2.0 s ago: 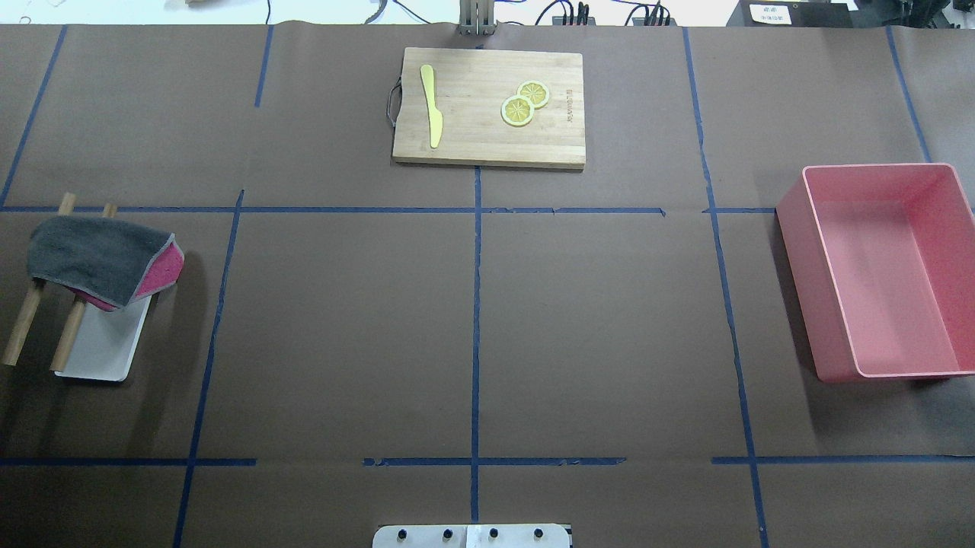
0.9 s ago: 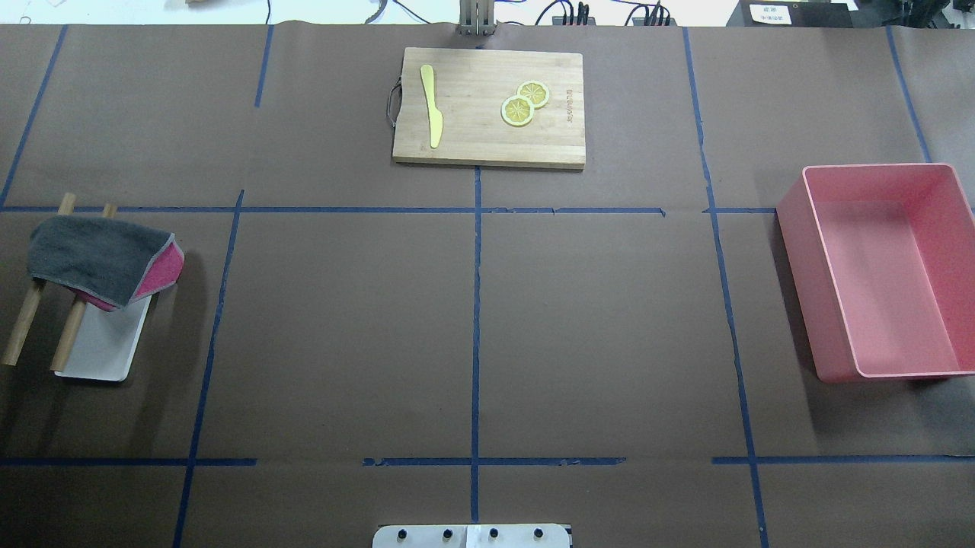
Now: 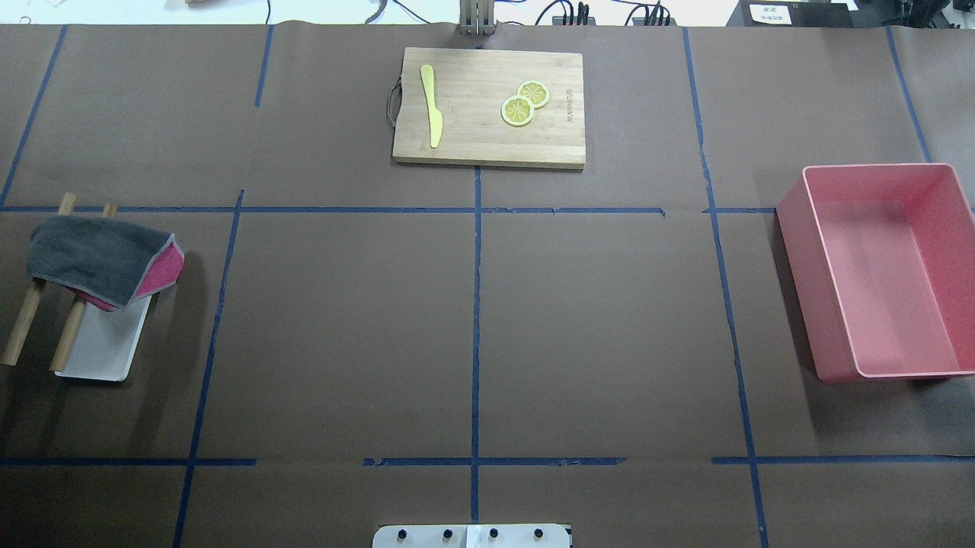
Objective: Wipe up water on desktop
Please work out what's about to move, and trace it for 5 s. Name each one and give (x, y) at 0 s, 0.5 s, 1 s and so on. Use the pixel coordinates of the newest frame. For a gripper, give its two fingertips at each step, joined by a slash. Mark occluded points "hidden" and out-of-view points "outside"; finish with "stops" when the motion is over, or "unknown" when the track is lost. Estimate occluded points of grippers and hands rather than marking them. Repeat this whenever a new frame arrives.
grey and pink cloth: (107, 262) (107, 262) (107, 262) (107, 262) (107, 262) (107, 262) (106, 261) (112, 255) (148, 225) (266, 224) (370, 230)
robot's left gripper: outside outside outside outside outside/(58, 238) (17, 245)/(70, 247) (40, 245)/(59, 246) (51, 242)/(53, 242) (93, 214)/(95, 214) (240, 201)/(242, 201) (367, 213)/(369, 212)
robot's right gripper: outside outside outside outside outside outside outside outside (921, 238)/(967, 222) (790, 207)/(834, 197) (677, 190)/(725, 181)

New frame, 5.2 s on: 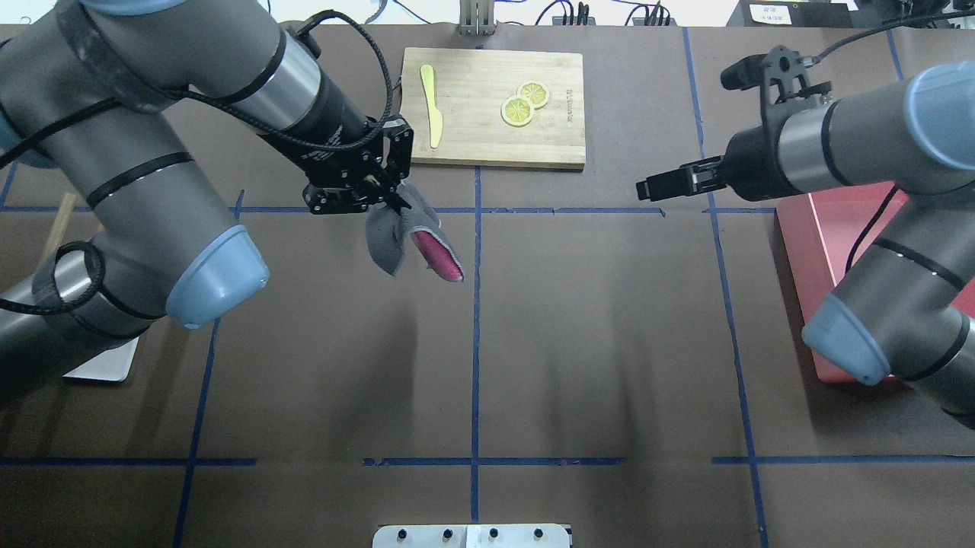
grey and pink cloth: (411, 233) (485, 227) (498, 240) (503, 247) (512, 252) (538, 257) (564, 292) (585, 346) (612, 341) (658, 323) (629, 319)
robot's left gripper: (412, 203)/(413, 202) (477, 192)/(479, 190) (497, 204)/(499, 203) (507, 215)/(508, 213) (513, 224)/(514, 222) (500, 230)/(524, 201) (408, 207)/(459, 149) (310, 191)/(364, 143) (295, 189)/(349, 142) (285, 188)/(340, 142) (227, 177)/(284, 138)
robot's right gripper: (624, 196)/(674, 182) (550, 226)/(603, 204) (519, 249)/(573, 221) (517, 253)/(566, 223) (538, 238)/(547, 233) (562, 236)/(563, 235) (610, 274)/(612, 273) (601, 346)/(602, 345) (599, 336)/(601, 336) (681, 313)/(682, 312) (664, 314)/(665, 314)

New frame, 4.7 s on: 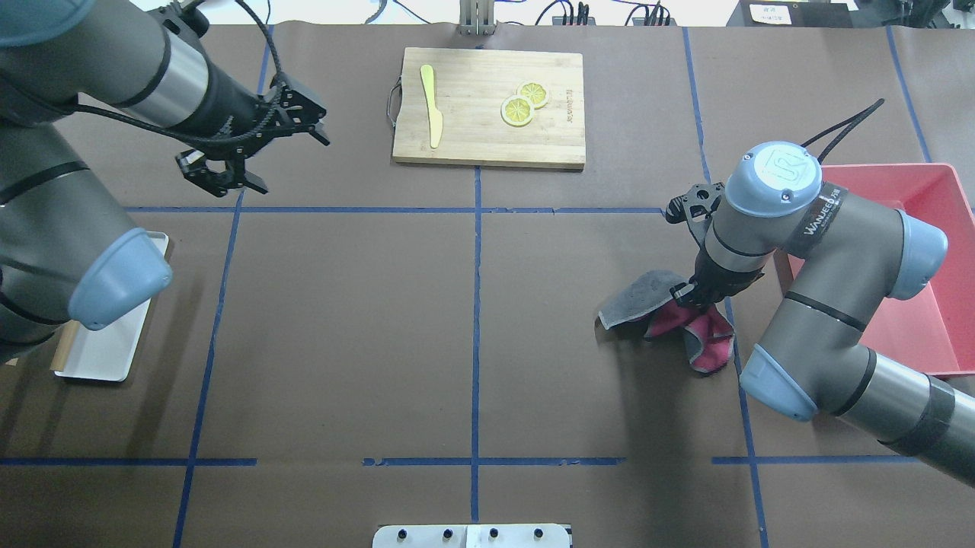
grey and pink cloth: (675, 317) (602, 321) (551, 327) (571, 329) (683, 320) (773, 283) (916, 234) (902, 257) (887, 281) stops
robot's left gripper: (267, 185)/(323, 141) (217, 175)/(274, 137) (209, 178)/(267, 140) (208, 179)/(265, 141) (207, 180)/(265, 142) (206, 180)/(264, 142) (197, 185)/(256, 149) (195, 186)/(254, 151) (195, 185)/(254, 150) (188, 188)/(247, 154) (80, 218)/(147, 207)
robot's right gripper: (694, 310)/(695, 310) (622, 323)/(624, 323) (537, 339)/(539, 339) (590, 335)/(591, 335) (698, 322)/(700, 322) (784, 267)/(786, 267) (946, 235)/(948, 234) outside (945, 260)/(953, 259) (927, 254)/(967, 246) outside

